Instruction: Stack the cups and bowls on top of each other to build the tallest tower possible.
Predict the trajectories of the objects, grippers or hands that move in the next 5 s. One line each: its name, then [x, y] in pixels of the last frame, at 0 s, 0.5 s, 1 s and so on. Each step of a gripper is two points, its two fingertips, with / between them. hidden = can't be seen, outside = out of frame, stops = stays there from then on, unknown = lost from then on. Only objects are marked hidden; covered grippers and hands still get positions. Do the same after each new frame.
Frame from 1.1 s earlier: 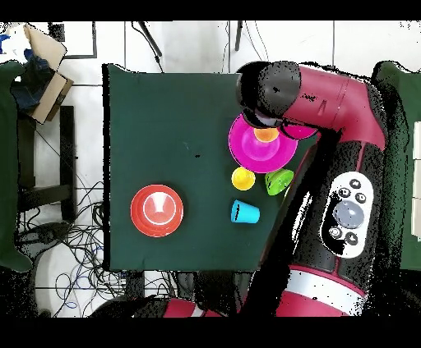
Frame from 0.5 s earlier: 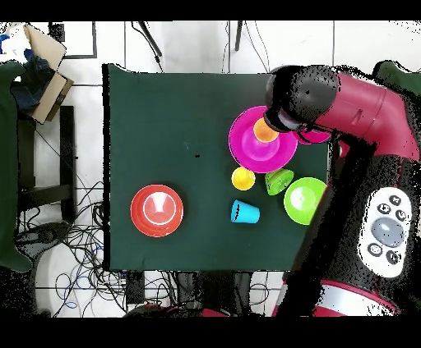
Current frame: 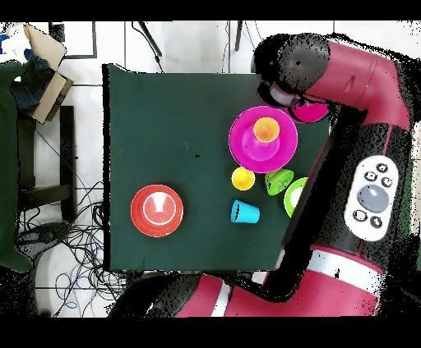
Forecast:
small pink bowl: [309, 103] [292, 90] [280, 97] [282, 98] [282, 97] [276, 98] [272, 100] hidden hidden hidden hidden
gripper: [296, 87]/[296, 87] [278, 77]/[278, 77] [266, 88]/[266, 88] [268, 92]/[268, 92] [270, 91]/[270, 91] [264, 91]/[264, 91] [260, 92]/[260, 92] [267, 99]/[267, 99] [268, 105]/[268, 105] [261, 112]/[261, 112] [258, 120]/[258, 120]

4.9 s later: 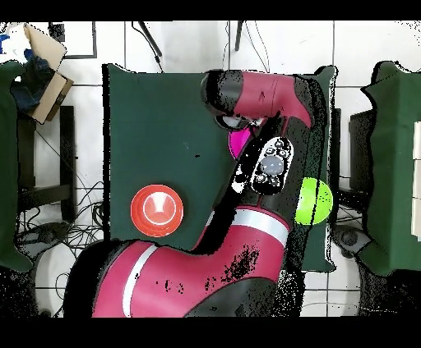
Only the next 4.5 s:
gripper: [258, 120]/[258, 120] [261, 119]/[261, 119] [264, 113]/[264, 113] [261, 114]/[261, 114] [258, 119]/[258, 119] [258, 121]/[258, 121] [254, 124]/[265, 130] [254, 125]/[266, 131] [256, 123]/[268, 129] [258, 122]/[269, 128]

